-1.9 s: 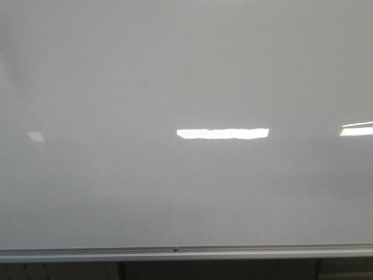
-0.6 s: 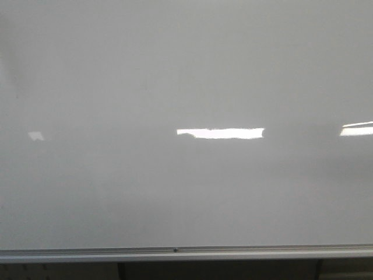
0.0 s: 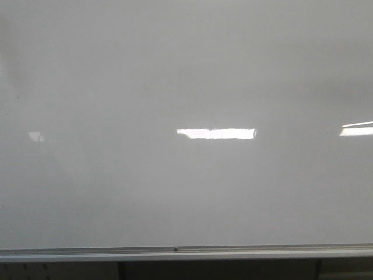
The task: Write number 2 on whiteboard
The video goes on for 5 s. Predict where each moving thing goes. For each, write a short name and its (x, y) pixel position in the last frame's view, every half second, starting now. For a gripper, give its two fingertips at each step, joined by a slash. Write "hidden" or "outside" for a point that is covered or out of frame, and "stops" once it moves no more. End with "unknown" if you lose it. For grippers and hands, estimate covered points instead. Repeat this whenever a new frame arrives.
taped whiteboard marker: hidden hidden hidden hidden hidden hidden hidden hidden (28, 17) (97, 30) (106, 28)
left gripper: outside outside outside outside outside outside (7, 24)/(0, 20) outside (16, 52)/(9, 33) (79, 71)/(70, 50) (89, 69)/(81, 48)

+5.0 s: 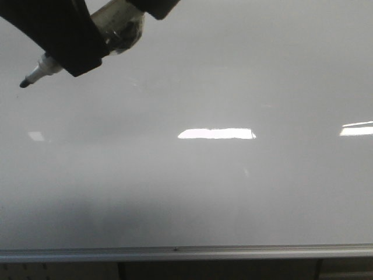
taped whiteboard marker: (106, 28) (111, 27) (118, 29) (246, 8) (343, 20) (360, 17) (336, 3) (334, 5) (317, 51) (346, 64) (345, 67)
right gripper: (153, 13)/(143, 0) (156, 14)/(146, 0) (162, 17)/(150, 3) (278, 5)/(271, 1) outside (363, 9)/(367, 15) (344, 6)/(349, 12) (339, 7)/(345, 14) (327, 67)/(320, 48) (355, 85)/(345, 54) (365, 95)/(357, 57)

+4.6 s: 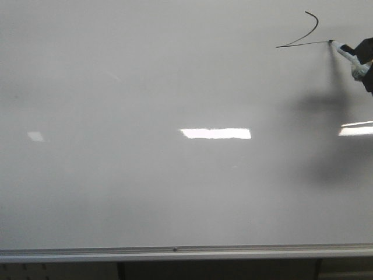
taped whiteboard marker: (360, 63) (340, 69) (320, 75) (307, 78) (298, 74) (240, 51) (28, 0) (0, 1) (0, 33) (0, 49) (0, 166)
left gripper: outside outside outside (242, 136)/(251, 97) (245, 120)/(248, 86) (180, 83)/(183, 59) (16, 9)/(6, 5) outside (9, 48)/(8, 39) (16, 81)/(20, 61) outside
right gripper: (367, 85)/(358, 52) (364, 98)/(357, 58) (360, 112)/(356, 64) (355, 117)/(351, 63) (351, 111)/(344, 58) outside outside outside outside outside outside

